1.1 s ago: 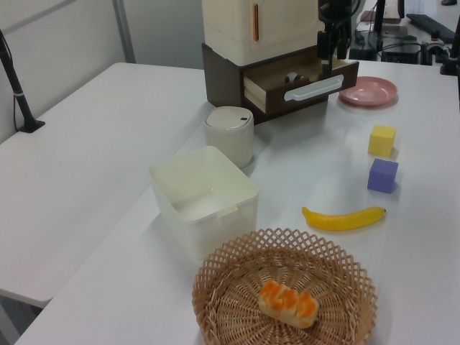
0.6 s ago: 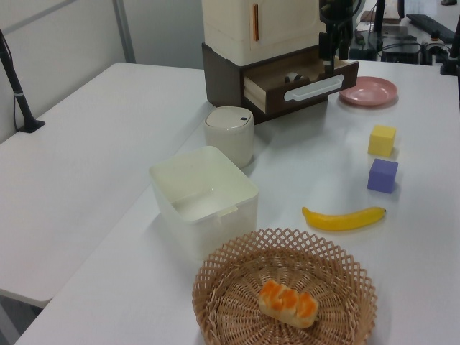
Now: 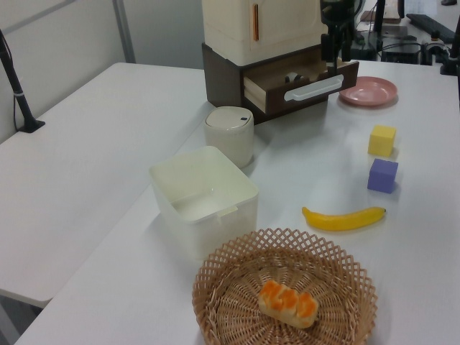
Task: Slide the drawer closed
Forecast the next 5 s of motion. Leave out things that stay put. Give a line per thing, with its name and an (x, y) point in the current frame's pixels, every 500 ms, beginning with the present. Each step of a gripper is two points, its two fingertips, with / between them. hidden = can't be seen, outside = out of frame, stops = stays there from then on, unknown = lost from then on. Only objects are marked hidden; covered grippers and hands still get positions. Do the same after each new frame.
brown wooden drawer with white handle: (296, 78) (296, 78) (296, 78) (295, 77) (284, 69) (277, 64) (274, 62) (271, 60) stops
gripper: (346, 63)/(333, 76) (346, 77)/(338, 82) (339, 102)/(331, 106) (322, 99)/(315, 101) (310, 87)/(303, 88) (301, 73)/(294, 74) (294, 72)/(287, 72) (291, 70)/(285, 70) (297, 65)/(290, 66) (332, 64)/(318, 71) (352, 41)/(339, 53)

